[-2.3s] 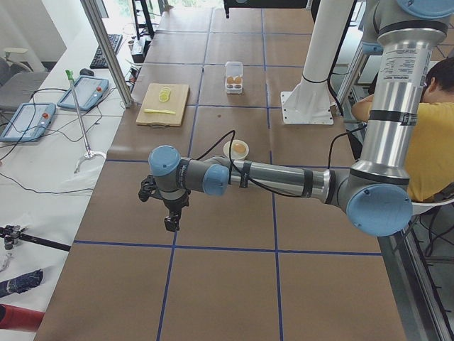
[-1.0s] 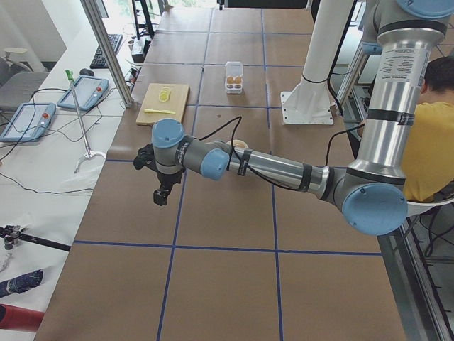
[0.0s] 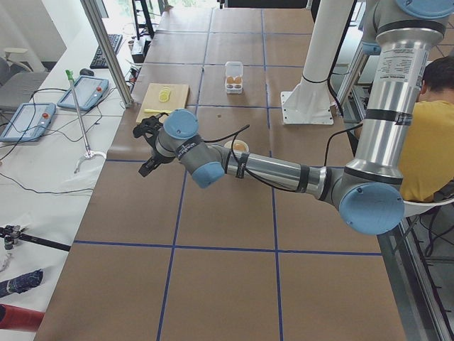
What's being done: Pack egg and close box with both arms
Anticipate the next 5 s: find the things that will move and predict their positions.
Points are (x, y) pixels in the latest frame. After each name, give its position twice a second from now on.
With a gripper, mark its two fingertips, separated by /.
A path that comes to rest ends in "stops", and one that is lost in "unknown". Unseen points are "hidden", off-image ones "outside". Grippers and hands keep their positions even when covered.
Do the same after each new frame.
brown egg: (239, 148) (239, 148) (239, 148) (239, 148) (239, 148) (239, 148) (238, 149) (237, 149) (235, 146) (232, 144) (230, 139)
robot's left gripper: (150, 170)/(168, 155) (186, 155)/(198, 139) (213, 149)/(218, 134) (228, 152)/(231, 142) (232, 151)/(235, 142) (232, 153)/(235, 144) (233, 154)/(236, 144) (233, 154)/(237, 145) (233, 152)/(236, 145) (228, 149)/(231, 142) (218, 134)/(221, 127)

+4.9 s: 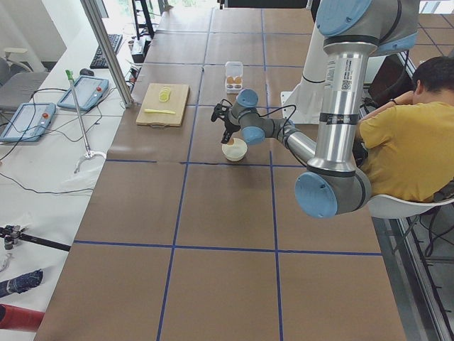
brown egg: (230, 141) (228, 119) (226, 97) hidden hidden hidden hidden hidden hidden hidden (238, 85)
robot's left gripper: (219, 137)/(222, 130) (211, 108)/(215, 101) (216, 90)/(222, 85) (224, 80)/(230, 75) (231, 75)/(236, 71) (230, 75)/(236, 71) (227, 78)/(238, 69) (218, 83)/(229, 73) (204, 99)/(215, 88) (159, 129)/(176, 122) (148, 192)/(165, 179)

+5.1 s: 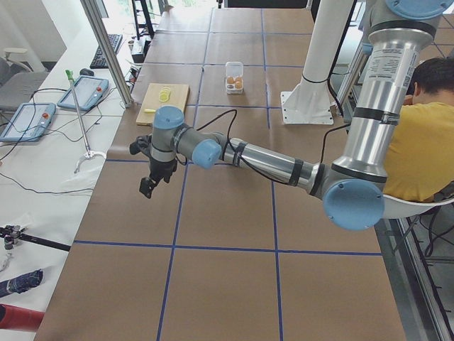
robot's left gripper: (149, 203)/(166, 189) (170, 258)/(184, 235) (178, 257)/(191, 232) (175, 249)/(188, 225) (174, 242)/(188, 219) stops
robot's right gripper: (219, 10)/(218, 4) (218, 12)/(217, 6) (217, 26)/(216, 22) (226, 40)/(226, 37) (233, 56)/(233, 55) (232, 70)/(232, 70) (228, 66)/(228, 66) (223, 50)/(223, 50) (225, 26)/(224, 20) (232, 6)/outside (237, 6)/outside

